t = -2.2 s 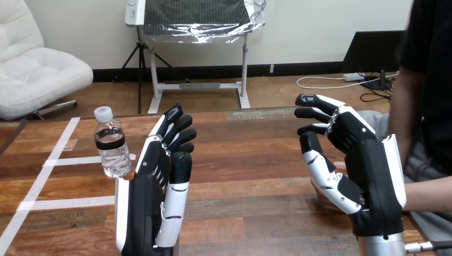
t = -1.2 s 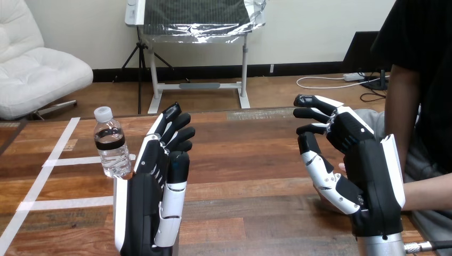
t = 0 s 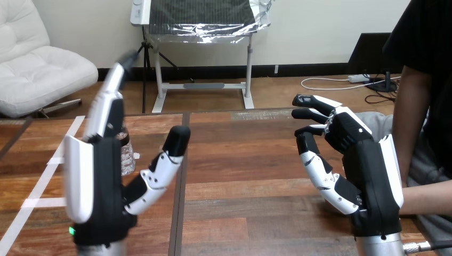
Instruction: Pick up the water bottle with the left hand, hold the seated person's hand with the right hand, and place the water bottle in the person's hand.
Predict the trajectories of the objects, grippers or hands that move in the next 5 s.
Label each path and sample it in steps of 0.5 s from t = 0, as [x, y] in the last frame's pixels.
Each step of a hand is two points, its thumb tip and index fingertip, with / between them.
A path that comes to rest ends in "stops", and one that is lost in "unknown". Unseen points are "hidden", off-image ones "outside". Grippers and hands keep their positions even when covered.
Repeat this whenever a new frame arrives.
left robot hand: [182, 129]/[136, 52] [172, 115]/[115, 34] [163, 111]/[108, 34] [156, 108]/[105, 38] [151, 108]/[109, 50] [147, 111]/[111, 61] [146, 110]/[114, 67] [146, 114]/[119, 74] [146, 116]/[121, 78] [146, 118]/[122, 82] [146, 121]/[122, 86]
human hand on the left: [343, 168]/[323, 188] [340, 168]/[322, 187] [336, 167]/[319, 186] [333, 167]/[313, 184] [331, 170]/[309, 185] [331, 171]/[312, 188] stops

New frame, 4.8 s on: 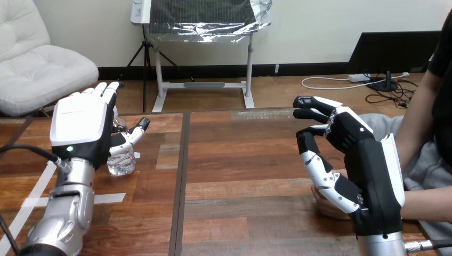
left robot hand: [146, 120]/[122, 84] [145, 122]/[121, 88] [144, 125]/[120, 92] [143, 127]/[119, 97] [142, 129]/[119, 101] [141, 130]/[120, 102] [140, 132]/[121, 103] [139, 133]/[122, 104] [136, 134]/[124, 106] [133, 133]/[125, 110] [132, 133]/[126, 111]

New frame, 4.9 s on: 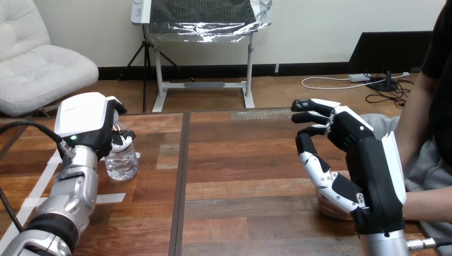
clear water bottle with black band: [117, 146] [120, 147] [128, 151] [138, 155] [147, 158] [153, 161] [160, 166] [164, 171] [169, 179] [174, 189] [174, 193]
left robot hand: [132, 133]/[126, 111] [135, 133]/[128, 111] [143, 137]/[136, 114] [156, 141]/[147, 116] [166, 142]/[157, 113] [174, 143]/[163, 112] [185, 146]/[171, 113] [195, 149]/[178, 114] [208, 154]/[191, 118] [217, 164]/[199, 129] [218, 169]/[198, 133]

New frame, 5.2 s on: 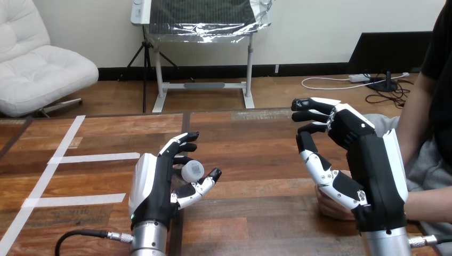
clear water bottle with black band: [174, 194] [174, 194] [173, 194] [168, 196] [162, 197] [149, 197] [138, 195] [134, 195] [138, 195] [145, 196] [153, 197]
left robot hand: [218, 170]/[198, 134] [218, 172]/[198, 134] [215, 171]/[196, 134] [208, 167]/[191, 141] [199, 163]/[185, 148] [185, 162]/[170, 150] [172, 160]/[156, 149] [167, 160]/[151, 150] [171, 160]/[155, 149] [177, 159]/[162, 149] [180, 151]/[165, 141]

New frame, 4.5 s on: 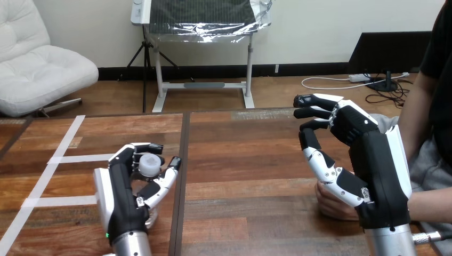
clear water bottle with black band: [145, 196] [153, 197] [161, 199] [161, 199] [161, 199] [161, 199] [162, 199] [168, 199] [169, 200] [167, 200] [165, 200]
left robot hand: [177, 159]/[162, 149] [180, 151]/[165, 141] [184, 144]/[168, 134] [181, 134]/[166, 126] [182, 132]/[166, 122] [186, 134]/[170, 124] [194, 142]/[177, 129] [212, 156]/[183, 125] [216, 163]/[179, 123] [212, 166]/[169, 123] [208, 167]/[162, 122]

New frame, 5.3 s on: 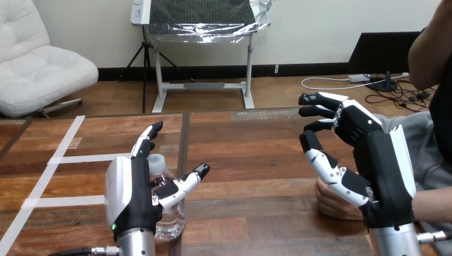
left robot hand: [207, 165]/[162, 122] [206, 163]/[162, 123] [203, 166]/[159, 132] [200, 173]/[157, 141] [198, 175]/[152, 146] [195, 176]/[147, 148] [193, 178]/[146, 150] [189, 183]/[149, 158] [189, 194]/[147, 175] [194, 196]/[147, 175] [196, 196]/[148, 176]
human hand on the right: outside outside outside outside outside outside outside [433, 70]/[424, 79] [429, 120]/[422, 122] outside outside

